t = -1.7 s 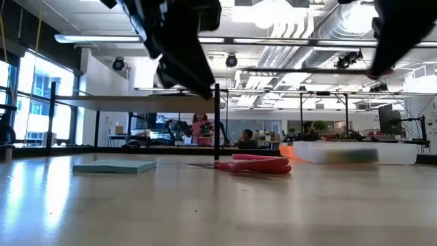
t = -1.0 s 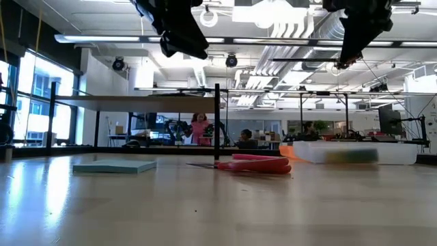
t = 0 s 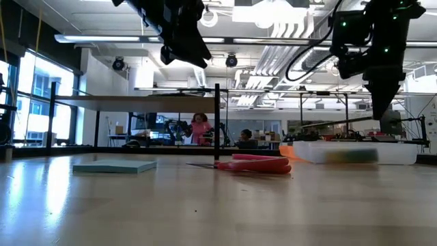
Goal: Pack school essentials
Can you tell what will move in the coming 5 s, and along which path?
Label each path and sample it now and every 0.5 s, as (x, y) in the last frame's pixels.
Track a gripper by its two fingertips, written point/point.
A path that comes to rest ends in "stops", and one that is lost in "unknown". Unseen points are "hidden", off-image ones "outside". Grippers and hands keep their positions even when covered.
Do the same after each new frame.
dark pencil: (340, 122) (339, 124) (338, 127) (339, 132) (339, 139) (339, 145) stops
robot's left gripper: (206, 67)/(210, 60) (205, 68)/(209, 61) (205, 68)/(209, 61) (205, 68)/(209, 61) (205, 68)/(209, 61) (203, 69)/(208, 63) (181, 85)/(186, 80) (154, 117)/(158, 114) (147, 103)/(149, 100) (142, 90)/(144, 86) (142, 90)/(144, 87)
robot's right gripper: (377, 119)/(377, 119) (372, 120)/(372, 120) (378, 117)/(378, 117) (375, 124)/(375, 124) (376, 127)/(373, 126) (369, 119)/(368, 118) (291, 86)/(295, 92) (261, 57)/(264, 64) (262, 76)/(266, 79) (262, 114)/(267, 115) (263, 144)/(269, 144)

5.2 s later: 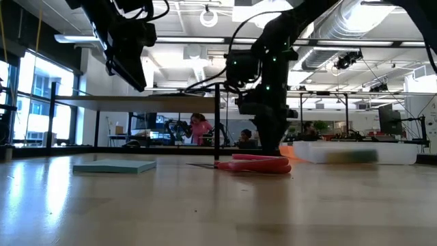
pink highlighter: (259, 158) (259, 158) (255, 158) (261, 155) (264, 145) (279, 115) (305, 107) (332, 122) (343, 139) (343, 148) hidden
robot's right gripper: (266, 151)/(272, 150) (270, 161)/(275, 160) (275, 161)/(276, 161) (285, 160)/(285, 160) (285, 148)/(285, 148) (296, 116)/(296, 116) (320, 102)/(320, 102) (362, 117)/(362, 117) (373, 131)/(373, 130) (368, 130)/(367, 128) (339, 113)/(343, 114)

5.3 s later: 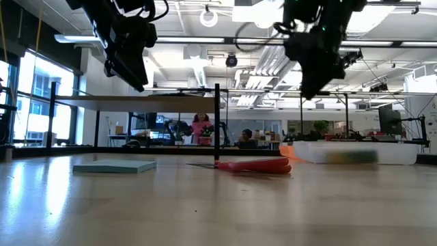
robot's left gripper: (142, 90)/(146, 85) (141, 88)/(142, 80) (122, 99)/(124, 88) (101, 101)/(109, 91) (86, 100)/(95, 91) (79, 100)/(88, 92) (79, 100)/(86, 92) (80, 100)/(88, 91) (80, 100)/(88, 91) (80, 100)/(88, 92) (79, 100)/(85, 92)
robot's right gripper: (304, 97)/(309, 100) (277, 44)/(281, 50) (252, 11)/(255, 17) (236, 22)/(238, 28) (232, 44)/(236, 49) (257, 75)/(265, 86) (258, 111)/(269, 121) (253, 135)/(265, 142) (258, 156)/(268, 158) (266, 175)/(274, 175) (277, 177)/(279, 177)

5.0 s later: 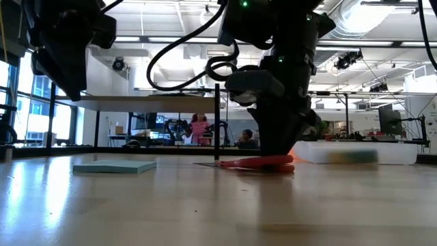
red-handled scissors: (252, 163) (271, 144) (286, 109) (312, 71) (341, 65) (356, 94) (366, 121) (369, 131) (369, 137) (370, 146) (370, 150)
robot's left gripper: (79, 100)/(85, 92) (80, 100)/(79, 92) (86, 97)/(82, 89) (97, 99)/(96, 92) (114, 99)/(119, 92) (135, 96)/(144, 88) stops
robot's right gripper: (277, 177)/(279, 177) (291, 149)/(293, 149) (295, 109)/(297, 110) (322, 70)/(323, 70) (351, 50)/(352, 50) (377, 103)/(377, 103) (383, 120)/(383, 120) (387, 129)/(387, 129) (384, 135)/(384, 135) (384, 134)/(382, 131) (369, 123)/(368, 121)

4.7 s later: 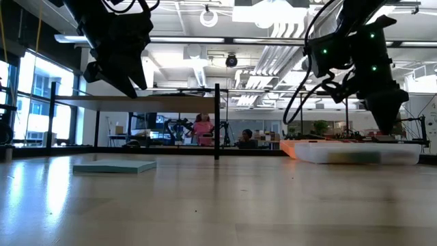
robot's left gripper: (136, 97)/(146, 90) (135, 97)/(144, 89) (127, 94)/(135, 84) (115, 94)/(117, 82) (129, 78)/(125, 56) (141, 48)/(131, 24) (139, 51)/(131, 33) (137, 77)/(133, 64) (133, 96)/(122, 88) (134, 98)/(115, 85) (134, 122)/(114, 121)
robot's right gripper: (388, 134)/(385, 130) (352, 118)/(353, 117) (294, 102)/(298, 107) (269, 78)/(274, 87) (262, 54)/(266, 66) (260, 45)/(263, 58) stops

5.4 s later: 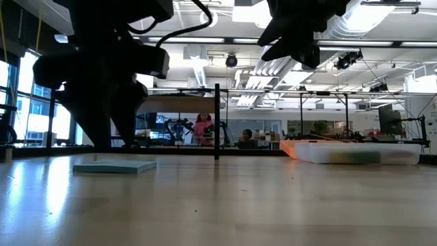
light blue sticky note pad: (115, 166) (115, 166) (115, 166) (115, 166) (116, 166) (123, 165) (127, 164) (130, 159) (132, 156) stops
robot's left gripper: (132, 145)/(110, 153) (133, 144)/(110, 155) (127, 151)/(99, 160) (130, 164)/(101, 175) (131, 162)/(103, 174) (134, 154)/(109, 167) (134, 168)/(112, 176) (135, 170)/(115, 177) (134, 171)/(117, 177) (131, 173)/(114, 177) (130, 173)/(115, 177)
robot's right gripper: (260, 46)/(263, 59) (260, 46)/(263, 58) (260, 46)/(263, 58) (260, 46)/(263, 58) (260, 46)/(263, 58) (260, 46)/(263, 58) (260, 46)/(263, 58) (260, 46)/(263, 58) (260, 46)/(263, 58) (259, 45)/(262, 58) (240, 20)/(245, 36)

